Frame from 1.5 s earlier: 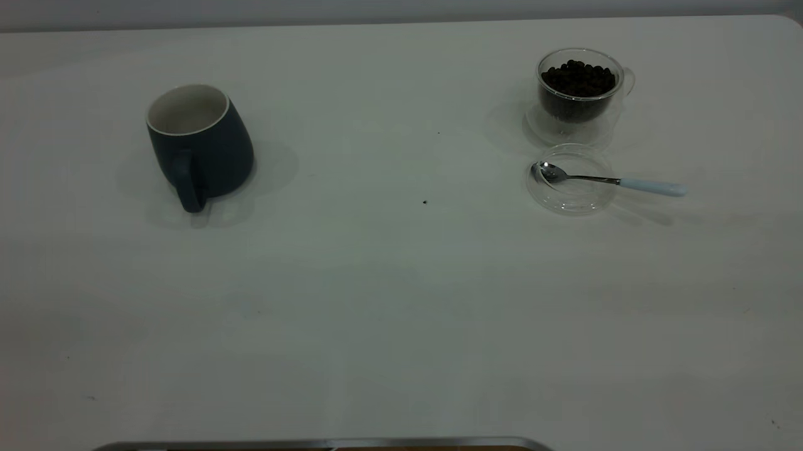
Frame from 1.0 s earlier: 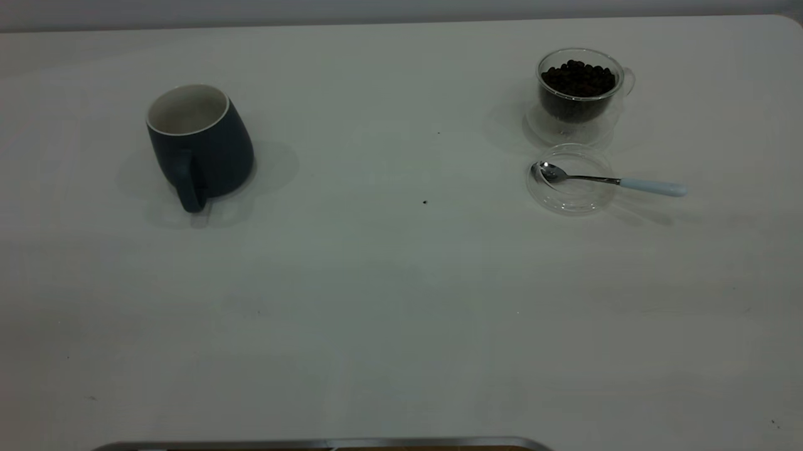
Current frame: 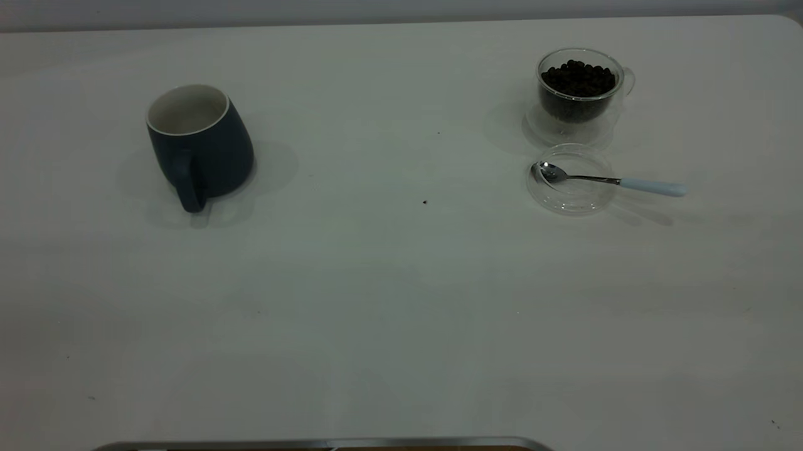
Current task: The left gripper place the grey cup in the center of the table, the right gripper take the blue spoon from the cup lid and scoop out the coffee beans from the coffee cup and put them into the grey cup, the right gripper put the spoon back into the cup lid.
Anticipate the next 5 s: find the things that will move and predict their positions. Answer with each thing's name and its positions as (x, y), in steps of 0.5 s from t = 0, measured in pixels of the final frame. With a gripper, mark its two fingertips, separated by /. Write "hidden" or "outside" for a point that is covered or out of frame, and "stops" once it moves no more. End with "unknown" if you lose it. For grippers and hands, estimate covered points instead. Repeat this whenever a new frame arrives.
dark grey mug: (201, 145) (201, 145) (201, 145) (201, 145) (201, 145) (201, 145) (220, 141) (255, 134) (292, 127) (345, 125) (366, 127)
robot's left gripper: outside outside outside outside outside/(19, 69) (72, 107)/(82, 141) (134, 125)/(140, 160) (183, 120)/(187, 156) (240, 110)/(243, 147) (294, 116)/(296, 153) (301, 126)/(305, 163)

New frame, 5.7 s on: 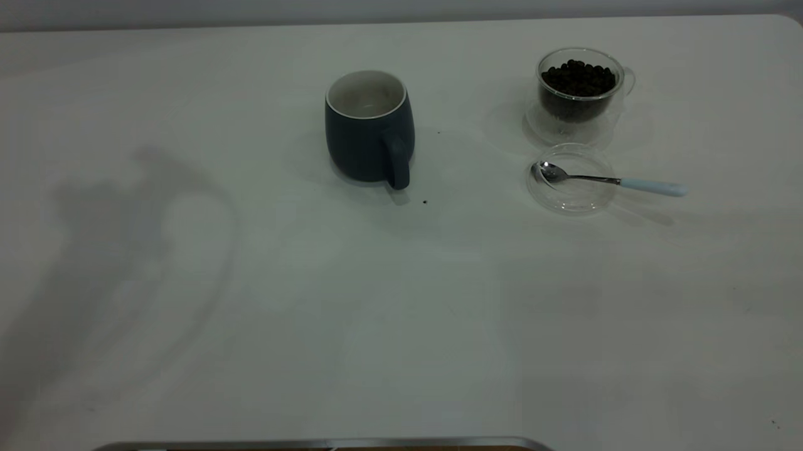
robot's right gripper: outside outside outside outside outside outside outside outside outside (702, 113)/(755, 137) (723, 127)/(761, 158)

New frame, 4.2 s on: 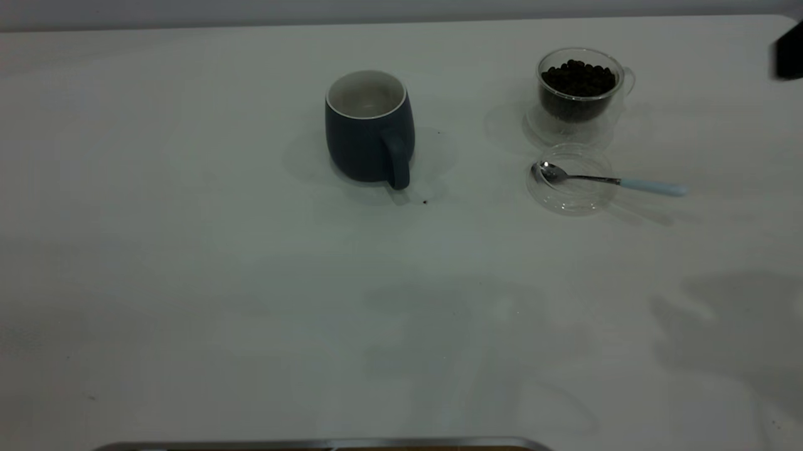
blue-handled spoon: (609, 180) (609, 180) (609, 180) (609, 180) (609, 180) (608, 179) (607, 178) (607, 178) (607, 175) (614, 156) (646, 83)
clear glass lid: (572, 179) (572, 179) (572, 179) (572, 179) (572, 179) (572, 179) (571, 178) (571, 178) (569, 178) (564, 178) (555, 178)
robot's right gripper: (791, 60)/outside (691, 126)/(739, 150) (715, 141)/(749, 171) (668, 159)/(692, 189) (653, 176)/(671, 210) (630, 177)/(647, 211) (629, 169)/(646, 204) (630, 164)/(647, 199) (635, 177)/(644, 193) (637, 182)/(640, 188) (695, 75)/(698, 82)

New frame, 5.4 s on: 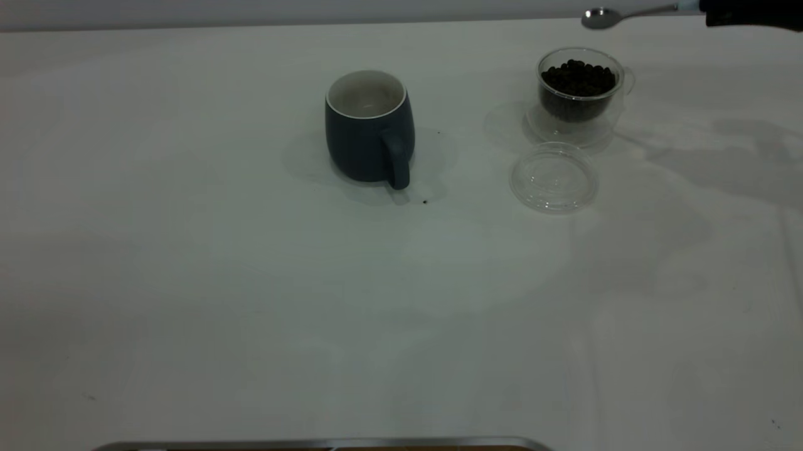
blue-handled spoon: (662, 11) (646, 63) (637, 77) (642, 80) (660, 68) (643, 58) (601, 41) (555, 19) (457, 35) (422, 57) (430, 66)
robot's right gripper: (705, 8)/(708, 16) (680, 61)/(683, 69) (658, 84)/(661, 92) (679, 77)/(682, 85) (699, 68)/(701, 76) (690, 57)/(691, 66) (630, 50)/(631, 59) (602, 17)/(604, 26) (503, 28)/(506, 38) (456, 55)/(460, 63) (460, 65)/(465, 71)

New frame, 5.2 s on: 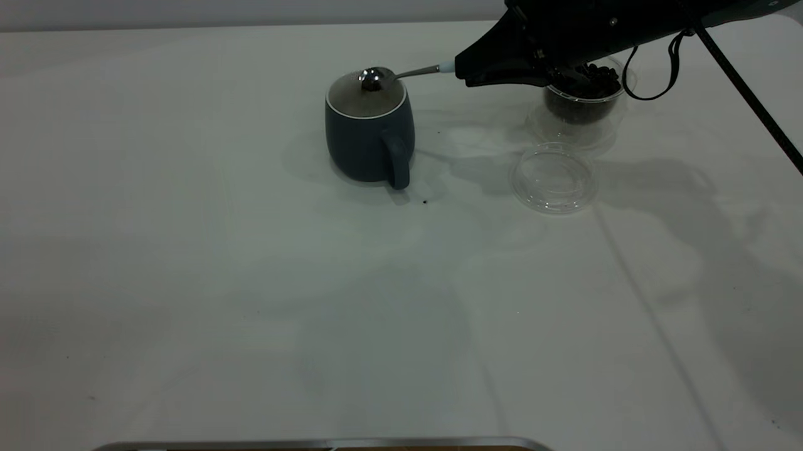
blue-handled spoon: (433, 70) hidden hidden (604, 109) (613, 154) (602, 163) (595, 163) (590, 167) (585, 173) stops
robot's right gripper: (461, 69)/(466, 73) (469, 35)/(474, 37) outside (658, 84)/(661, 90) (647, 148)/(651, 154) (635, 165)/(639, 171) (620, 165)/(624, 170) (621, 163)/(631, 176) (621, 164)/(642, 188) (624, 171)/(652, 198) (625, 147)/(652, 173)

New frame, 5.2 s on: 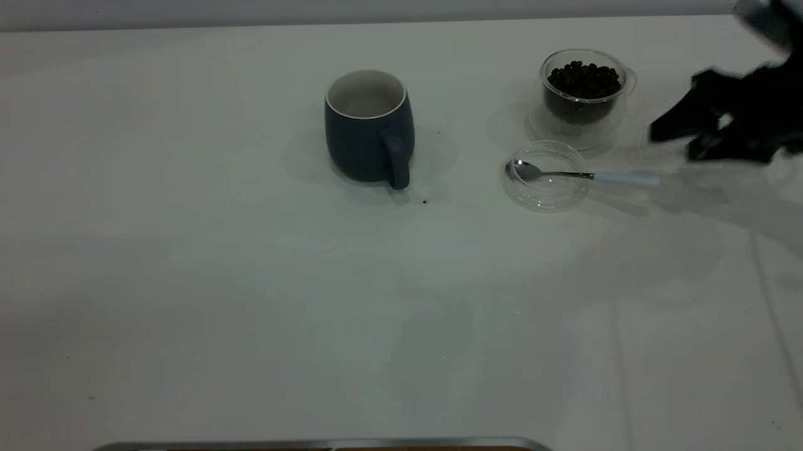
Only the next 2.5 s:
robot's right gripper: (647, 135)/(680, 155) outside outside outside outside outside

